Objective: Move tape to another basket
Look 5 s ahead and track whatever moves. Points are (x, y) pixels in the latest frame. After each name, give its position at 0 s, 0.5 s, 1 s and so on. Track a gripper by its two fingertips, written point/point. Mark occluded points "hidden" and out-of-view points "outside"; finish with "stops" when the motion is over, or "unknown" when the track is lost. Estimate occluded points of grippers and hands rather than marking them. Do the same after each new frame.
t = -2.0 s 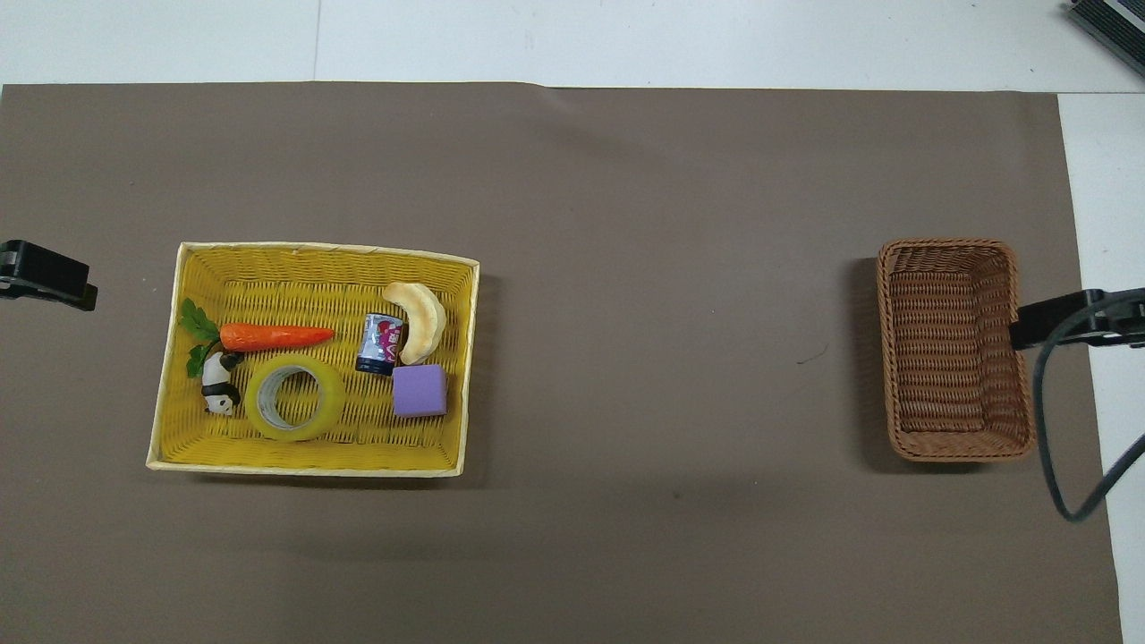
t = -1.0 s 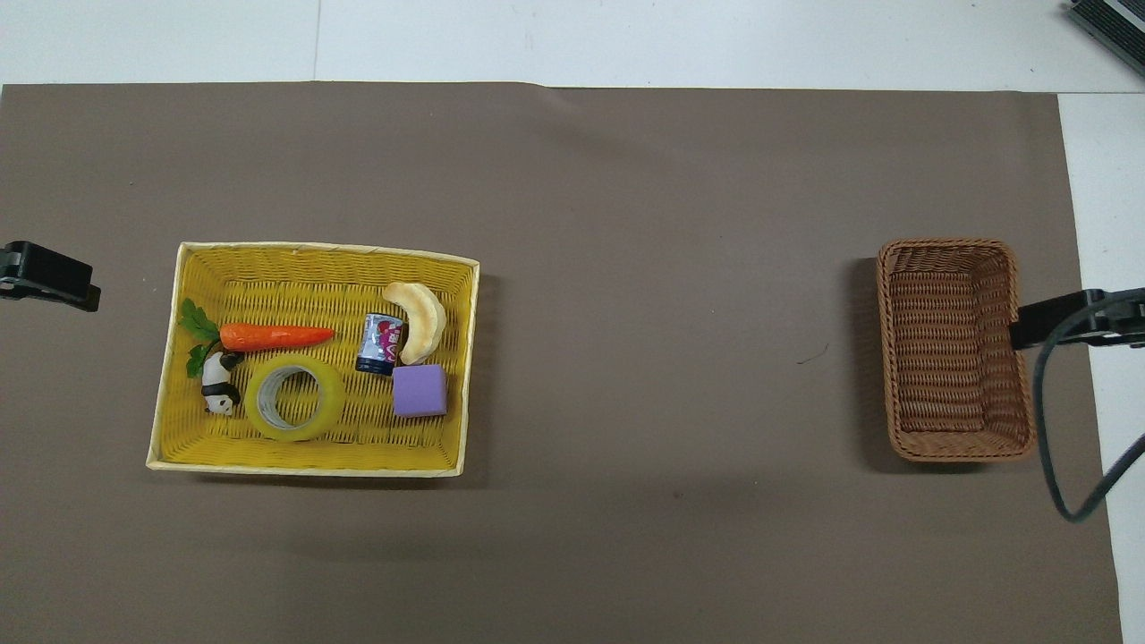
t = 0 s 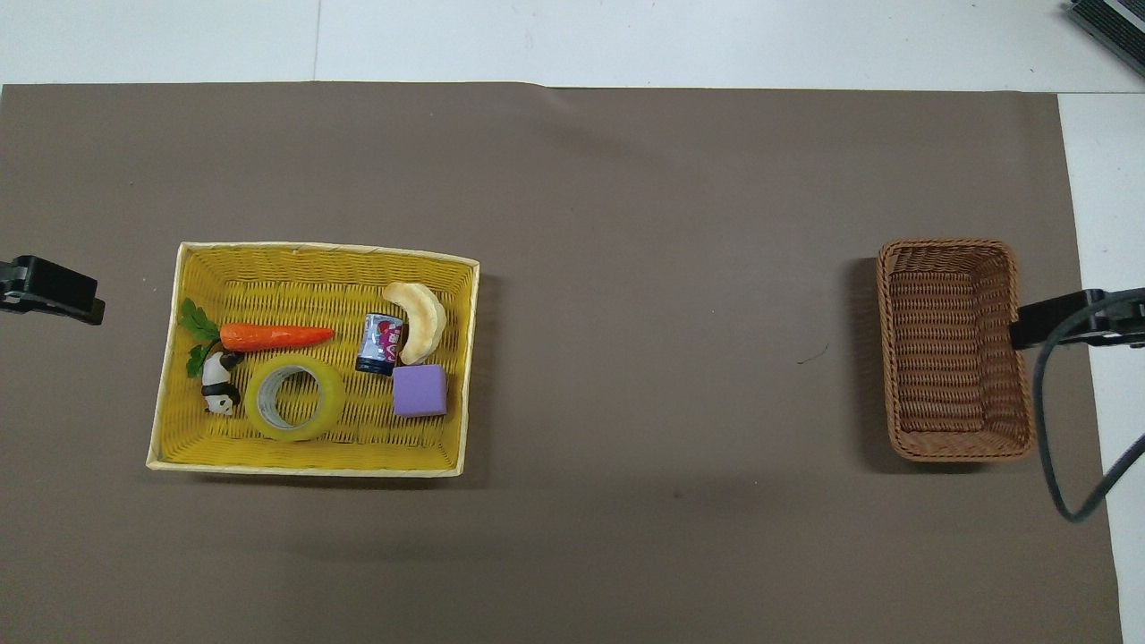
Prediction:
yellow tape roll: (293, 397) (293, 397) (293, 397) (293, 397) (293, 397) (294, 398) (297, 404) (261, 380) (250, 366) (265, 334) (384, 328)
robot's left gripper: (89, 312)/outside (98, 299)/outside (150, 316)/(60, 310) (202, 373)/(135, 345) (240, 401)/(181, 373) (270, 401)/(237, 390) (271, 396)/(257, 393) (238, 378)/(222, 375) (215, 345)/(198, 343) (255, 322)/(238, 326) (396, 338)/(379, 343)
robot's right gripper: (1130, 331)/(1019, 332) (1130, 331)/(1019, 332) (1130, 331)/(1019, 332) (1130, 331)/(1019, 332) (1130, 331)/(1019, 332) (1130, 331)/(1019, 332) (1130, 331)/(1019, 332) (1130, 331)/(1019, 332) (1130, 331)/(1019, 332) (1130, 331)/(1019, 332) outside/(1055, 335)

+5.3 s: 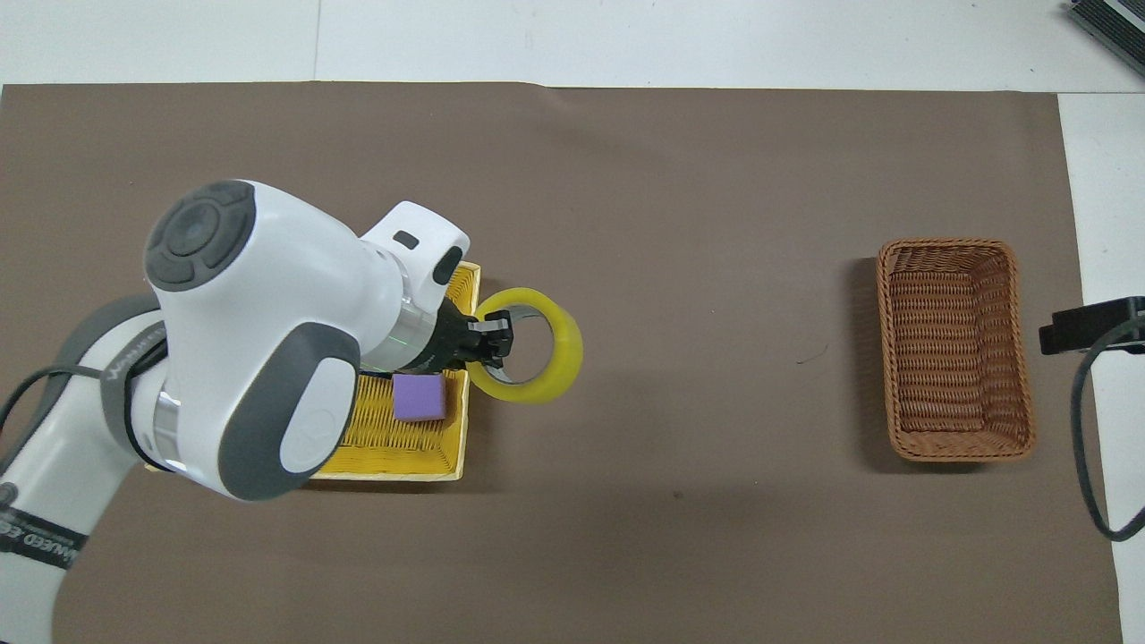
yellow tape roll: (524, 345) (642, 354) (661, 347) (671, 358) (689, 361) (699, 357) (795, 337) (914, 314) (944, 323) (950, 330) (946, 336)
robot's left gripper: (483, 353)/(465, 358) (604, 366)/(586, 372) (631, 358)/(612, 366) (643, 375)/(625, 382) (657, 377)/(638, 383) (672, 365)/(653, 373) (695, 321)/(638, 357) (567, 284)/(503, 336) (381, 258)/(311, 292) (196, 279)/(111, 279) (134, 298)/(32, 289)
robot's right gripper: outside/(1050, 337) (1123, 318)/(1017, 336) (888, 291)/(813, 303) (785, 291)/(722, 295) (758, 317)/(698, 329) (737, 339)/(705, 347) (773, 323)/(772, 323) (927, 312)/(927, 312) (963, 321)/(963, 321) (956, 328)/(956, 328) (962, 335)/(942, 335)

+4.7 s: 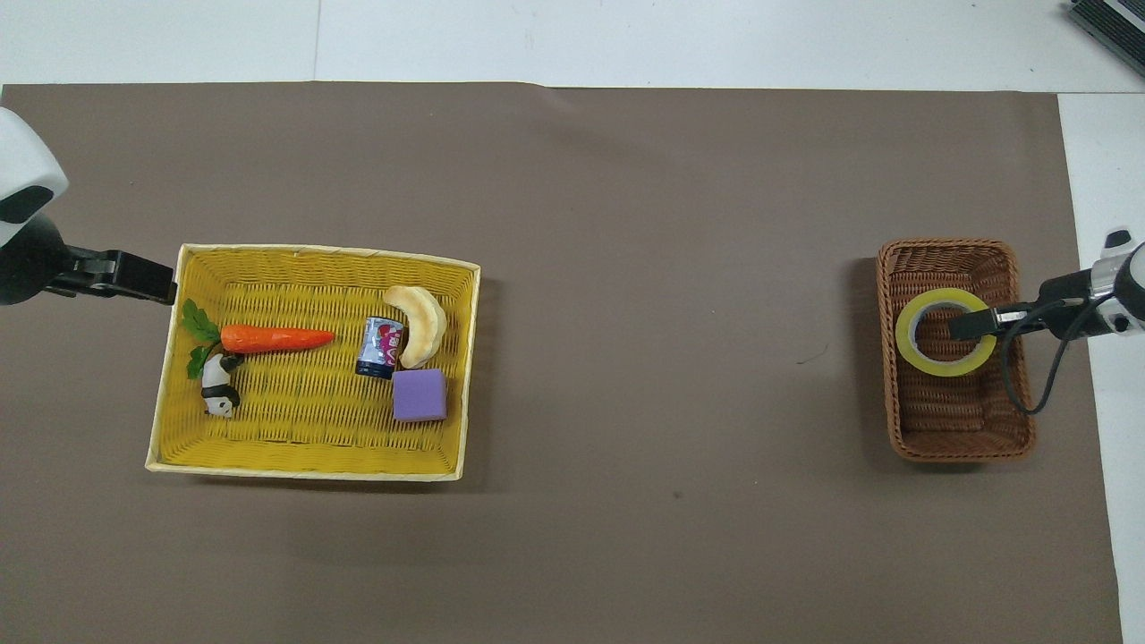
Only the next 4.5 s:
yellow tape roll: (946, 333) (946, 338) (945, 328) (950, 308) stops
robot's left gripper: (164, 292)/(70, 285) (130, 294)/(28, 285) stops
robot's right gripper: (955, 331)/(952, 331) (971, 333)/(940, 334) (986, 298)/(950, 299) (1006, 226)/(949, 238) (1042, 233)/(963, 238) outside/(1051, 298) outside/(1060, 322) stops

